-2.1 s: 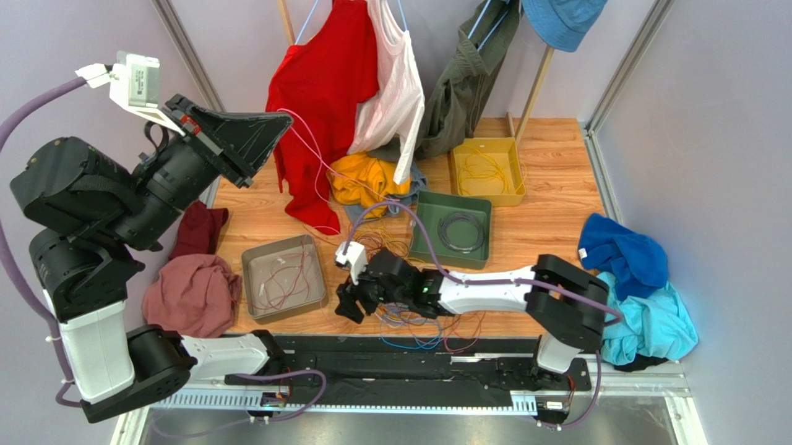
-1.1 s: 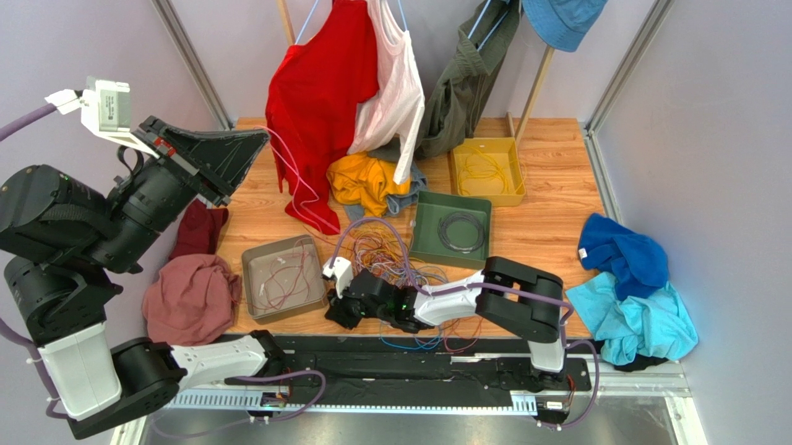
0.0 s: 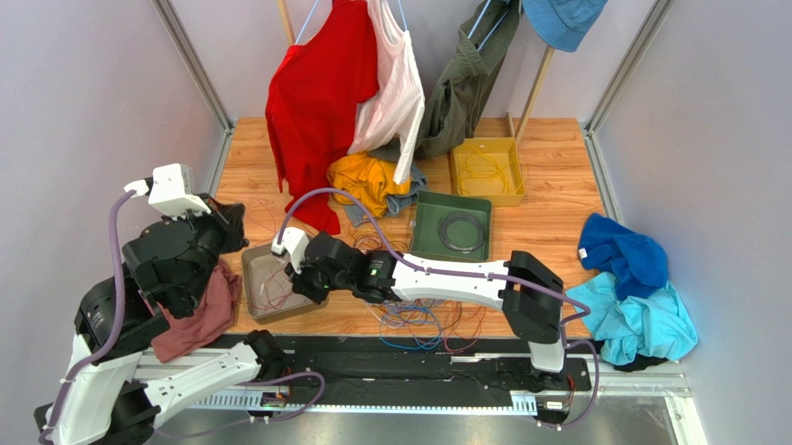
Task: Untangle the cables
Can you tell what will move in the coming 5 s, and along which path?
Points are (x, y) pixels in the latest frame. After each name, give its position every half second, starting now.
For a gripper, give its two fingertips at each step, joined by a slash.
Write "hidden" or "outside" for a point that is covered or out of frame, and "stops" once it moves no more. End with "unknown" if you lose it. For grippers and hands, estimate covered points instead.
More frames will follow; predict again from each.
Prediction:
pink cable: (272, 253) (275, 261) (280, 277) (280, 279) (283, 279) (285, 278) (285, 278) (285, 278) hidden hidden (285, 278)
robot's left gripper: (242, 204)/(242, 204) (249, 218)/(249, 218) (246, 241)/(246, 241) (243, 259)/(243, 259) (233, 260)/(233, 260) (257, 275)/(267, 264) (222, 249)/(246, 220) (285, 263)/(312, 246) (327, 277)/(357, 273) (328, 285)/(356, 280) (329, 290)/(357, 285)
robot's right gripper: (294, 287)/(294, 287) (288, 262)/(288, 262) (274, 267)/(274, 267) (283, 286)/(292, 274) (291, 277)/(302, 262) (321, 267)/(333, 251) (345, 279)/(358, 262) (377, 286)/(392, 273) (406, 288)/(423, 278) (406, 325)/(421, 311) (400, 333)/(407, 325)

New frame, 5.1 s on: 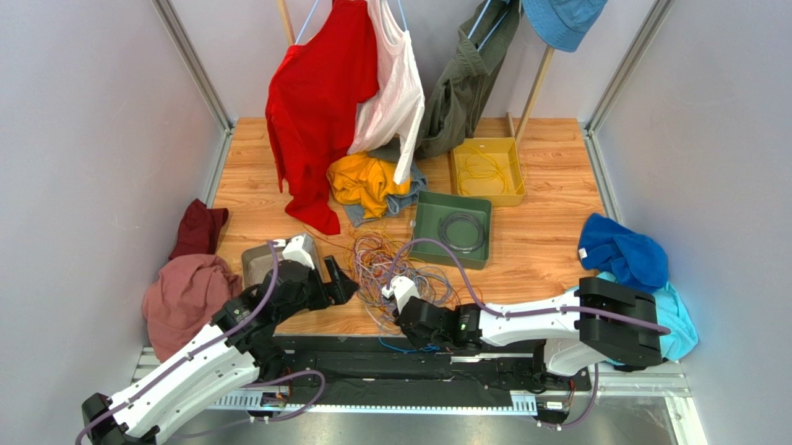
blue cable: (410, 316) (410, 256) (417, 223) (437, 188) (459, 153) (470, 150) (462, 198) (458, 225) (449, 228) (453, 231) (455, 232)
blue cable: (408, 315) (395, 308) (392, 314) stops
robot's left gripper: (330, 290)/(357, 285) (330, 278)/(356, 274) (355, 249)/(376, 259) (381, 246)/(401, 260) (342, 270)/(364, 267) (325, 281)/(347, 272) (329, 283)/(351, 274) (331, 287)/(352, 279) stops
robot's right gripper: (402, 331)/(403, 330) (419, 240)/(419, 240) (422, 223)/(422, 223) (436, 217)/(436, 217) (464, 152)/(464, 152) (472, 147)/(472, 147) (462, 166)/(462, 166) (449, 203)/(449, 203) (424, 227)/(424, 227) (436, 214)/(436, 214) (437, 216)/(461, 215)

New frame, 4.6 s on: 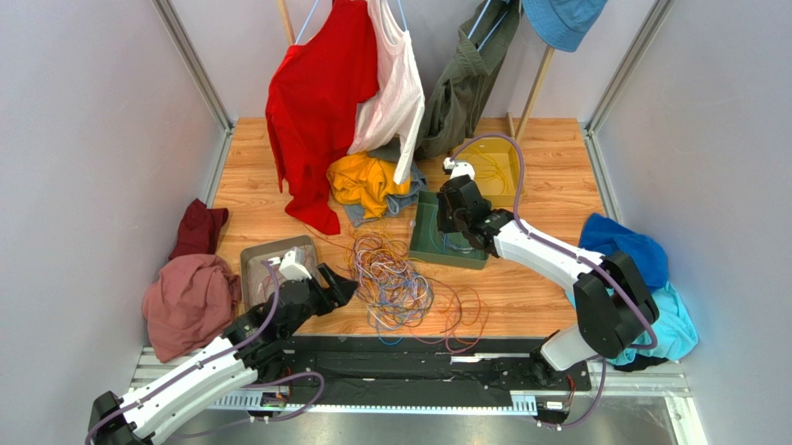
blue cable: (400, 294) (400, 294) (400, 294) (400, 294) (422, 244) (441, 230) stops
robot's left gripper: (335, 291)/(356, 283) (333, 288)/(355, 281) (325, 286)/(348, 278) (320, 285)/(345, 278) (318, 239)/(342, 252) (346, 255)/(364, 271) (335, 268)/(356, 277) (332, 271)/(354, 279) stops
robot's right gripper: (440, 216)/(440, 216) (434, 221)/(458, 218) (416, 291)/(436, 283) (415, 273)/(415, 273) (444, 202)/(444, 202) (445, 222)/(445, 222) (461, 205)/(461, 205) (460, 205)/(460, 205) (428, 231)/(451, 227) (392, 322)/(410, 306) (386, 334)/(392, 328)

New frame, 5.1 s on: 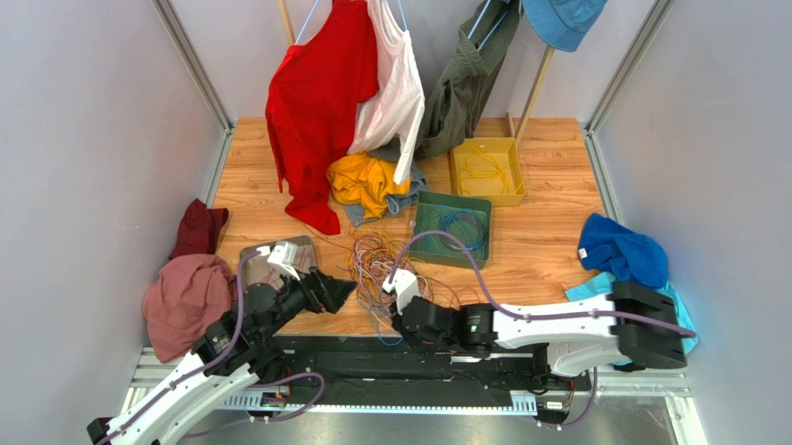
blue cable: (387, 318) (408, 253) (434, 217) (458, 227) (459, 229) (460, 231) hidden (460, 231) stops
blue cable: (398, 293) (398, 293) (398, 293) (398, 293) (398, 293) (398, 293) (398, 293) (398, 293) (398, 293) (404, 285) (411, 272)
robot's left gripper: (333, 277)/(355, 281) (334, 263)/(356, 270) (356, 257)/(374, 270) (323, 277)/(347, 276) (318, 281)/(343, 279) (320, 282)/(345, 280) (322, 283)/(347, 280) (324, 284)/(349, 281) (325, 285)/(350, 282) (328, 271)/(351, 272) (347, 249)/(364, 266)
robot's right gripper: (393, 324)/(393, 324) (433, 226)/(433, 226) (440, 205)/(440, 205) (466, 212)/(466, 212) (459, 204)/(459, 204) (453, 219)/(457, 219) (399, 270)/(417, 260) (415, 300)/(433, 292) (421, 303)/(421, 303) (411, 270)/(411, 270) (436, 236)/(436, 236)

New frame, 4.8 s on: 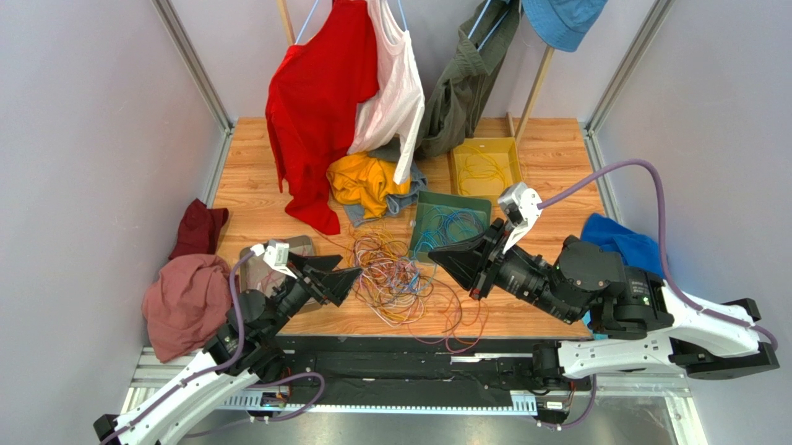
blue cable: (412, 272) (410, 271) (410, 270) (385, 258) (369, 250) (377, 252) (381, 252) (385, 257) (461, 251) (442, 248) (427, 252)
tangle of multicoloured cables: (398, 284) (398, 284) (398, 284) (392, 285) (384, 289) (384, 290) (384, 292) (384, 294) (394, 306) stops
robot's left gripper: (341, 256)/(361, 266) (356, 244)/(371, 266) (407, 249)/(420, 283) (391, 247)/(391, 247) (370, 222)/(370, 222) (383, 226)/(383, 226) (390, 229)/(390, 229) (381, 224)/(381, 224) (332, 228)/(356, 246) (375, 233)/(389, 267) (385, 231)/(398, 267)
robot's right gripper: (430, 251)/(430, 251) (441, 237)/(441, 237) (418, 253)/(418, 253) (426, 272)/(438, 253) (402, 289)/(416, 270) (387, 284)/(399, 265) (366, 282)/(377, 266) (377, 289)/(377, 289) (456, 270)/(456, 270) (420, 270)/(420, 270) (401, 272)/(401, 272)

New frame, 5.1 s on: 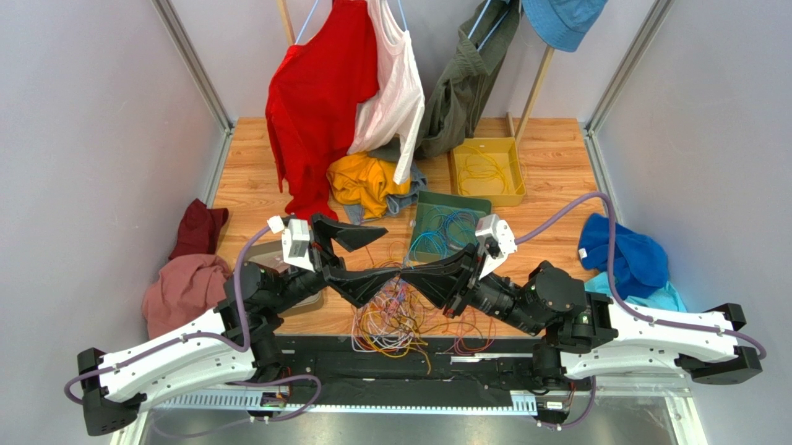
blue cable: (424, 253) (425, 253) (428, 251) (429, 251) (421, 255) (418, 258) (440, 256) (464, 242) (451, 252) (413, 286) (405, 306)
robot's left gripper: (388, 231)/(401, 268) (388, 239)/(400, 276) (384, 245)/(398, 280) (345, 244)/(359, 280) (394, 268)/(399, 308) (402, 271)/(407, 309) (400, 275)/(400, 275) (363, 277)/(363, 277) (344, 244)/(370, 259) (374, 243)/(391, 270) (372, 241)/(382, 276)
robot's right gripper: (401, 272)/(401, 272) (402, 273)/(402, 273) (404, 271)/(404, 271) (406, 272)/(406, 272) (402, 274)/(402, 274) (397, 277)/(397, 277) (412, 273)/(412, 273) (454, 246)/(454, 246) (437, 257)/(437, 257) (406, 282)/(406, 282) (403, 314)/(403, 314)

